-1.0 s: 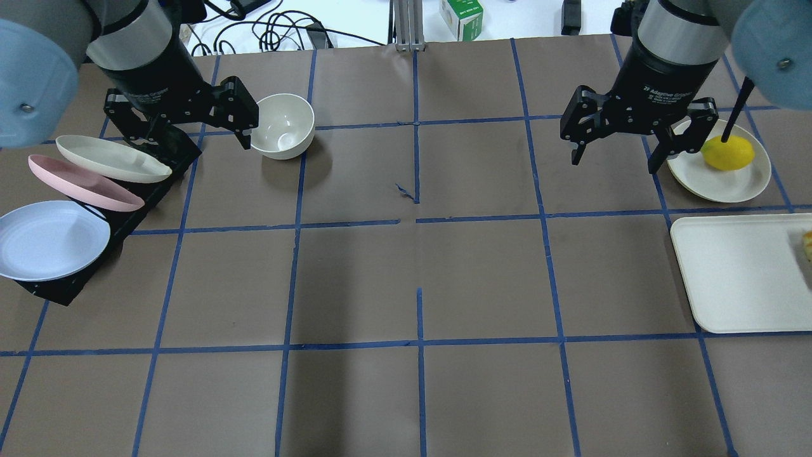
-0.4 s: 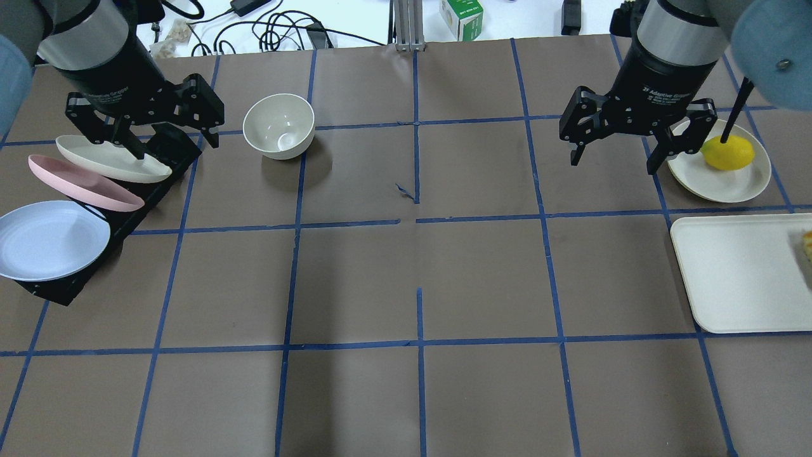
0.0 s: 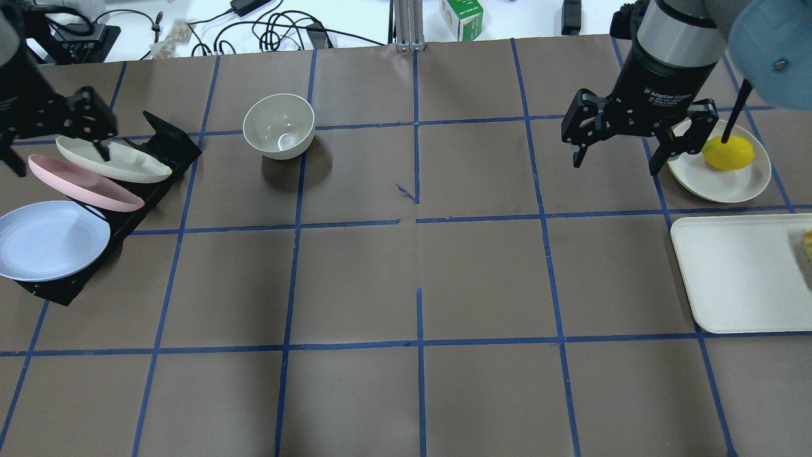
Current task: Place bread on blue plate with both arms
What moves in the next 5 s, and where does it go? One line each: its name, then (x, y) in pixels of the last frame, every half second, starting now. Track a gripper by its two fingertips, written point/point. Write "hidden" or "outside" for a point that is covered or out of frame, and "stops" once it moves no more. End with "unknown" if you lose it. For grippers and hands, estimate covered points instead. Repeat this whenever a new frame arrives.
blue plate: (51, 240) (51, 240) (51, 240) (51, 240) (51, 240) (51, 240) (51, 240) (53, 239) (48, 237) (29, 243) (25, 244)
striped bread roll: (811, 246) (811, 246) (811, 246) (811, 246) (811, 246) (811, 246) (811, 246) hidden (811, 188) (785, 176) (699, 151)
robot's left gripper: (31, 177)/(107, 162) outside outside outside/(5, 246) outside/(12, 252) outside/(6, 259) outside/(2, 258) outside/(1, 259) outside outside outside
robot's right gripper: (580, 164)/(650, 171) (651, 163)/(720, 173) (750, 190)/outside (807, 224)/outside outside outside outside outside outside (768, 143)/(775, 143) (686, 127)/(692, 128)

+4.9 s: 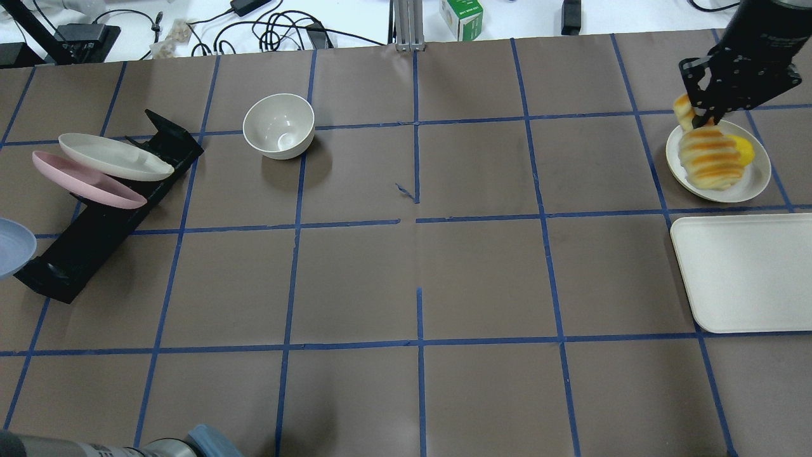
blue plate: (0, 248) (136, 227) (283, 219) (390, 237) (413, 242) (418, 237) stops
striped bread roll: (709, 150) (654, 157) (603, 163) (549, 171) (510, 178) (462, 192) (436, 222) (425, 240) (424, 245) (428, 239) (429, 237)
robot's left gripper: outside outside (241, 219)/(241, 219) (348, 244)/(348, 244) (372, 242)/(372, 242) (361, 229)/(381, 225) (313, 207)/(359, 197) (252, 174)/(307, 168) (192, 158)/(257, 151) (170, 153)/(239, 149) (181, 146)/(246, 141)
robot's right gripper: (700, 128)/(707, 128) (635, 131)/(642, 132) (597, 140)/(604, 141) (543, 148)/(549, 149) (489, 160)/(494, 161) (454, 173)/(459, 174) (433, 204)/(438, 204) (424, 222)/(429, 222) (412, 225)/(435, 228) (402, 211)/(448, 218) (469, 171)/(523, 175)

